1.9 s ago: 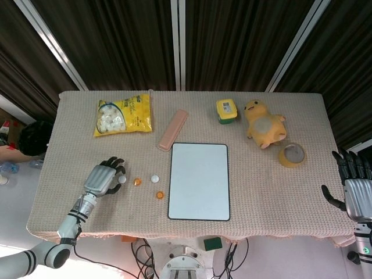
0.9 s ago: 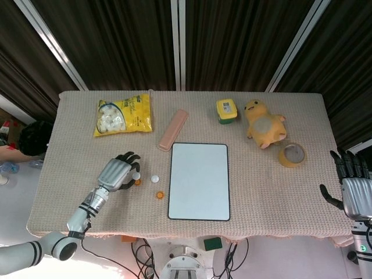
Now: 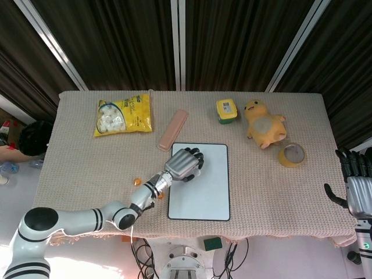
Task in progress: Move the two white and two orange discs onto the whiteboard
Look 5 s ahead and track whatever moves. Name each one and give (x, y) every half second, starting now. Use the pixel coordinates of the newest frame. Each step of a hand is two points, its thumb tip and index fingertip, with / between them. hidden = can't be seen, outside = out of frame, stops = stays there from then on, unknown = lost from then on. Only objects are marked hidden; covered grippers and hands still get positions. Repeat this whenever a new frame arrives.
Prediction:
white disc: hidden (155, 178) hidden (155, 178) (155, 178) (155, 178) (167, 178) (180, 175) (188, 173) stops
left robot hand: (194, 176)/(199, 169) (183, 179)/(195, 163) (160, 184)/(173, 164) (151, 183)/(158, 170) (152, 183)/(157, 174) (154, 182)/(158, 174) (165, 182)/(170, 174) (178, 179)/(183, 171) (185, 177)/(191, 170) stops
right robot hand: (326, 184)/(337, 151) (324, 184)/(334, 151) (320, 185)/(329, 152) (319, 186)/(326, 153) (319, 185)/(327, 152) (320, 185)/(328, 152) (320, 186)/(328, 153) (322, 186)/(330, 152) stops

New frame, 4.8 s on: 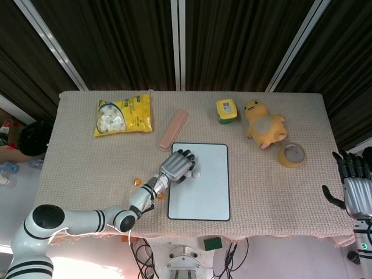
orange disc: (137, 182) (137, 182) hidden (137, 182) (137, 182) (137, 182) (140, 182) (160, 182) (187, 186) (200, 190) (201, 191)
left robot hand: (185, 177)/(190, 170) (176, 179)/(186, 167) (147, 182)/(155, 168) (133, 188)/(140, 174) (133, 188)/(139, 176) (134, 187)/(139, 177) (138, 186)/(142, 177) (157, 186)/(162, 178) (184, 190)/(190, 182) (188, 195)/(198, 181) (165, 199)/(178, 179)
right robot hand: (324, 185)/(333, 152) (322, 185)/(331, 152) (318, 186)/(326, 153) (319, 186)/(326, 153) (319, 186)/(326, 153) (319, 186)/(325, 153) (319, 187)/(325, 153) (319, 186)/(327, 153) stops

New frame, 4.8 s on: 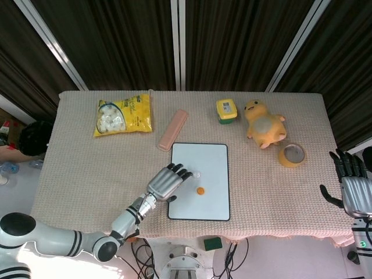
orange disc: hidden (160, 195) (160, 195) (160, 195) (161, 194) (170, 193) (189, 192) (194, 191) (192, 190) stops
left robot hand: (176, 197)/(192, 174) (148, 201)/(157, 185) (155, 200)/(161, 189) (157, 199)/(162, 190) (159, 198)/(163, 190) (167, 197)/(173, 189) (186, 196)/(193, 187) (191, 194)/(198, 186) (189, 194)/(196, 186) stops

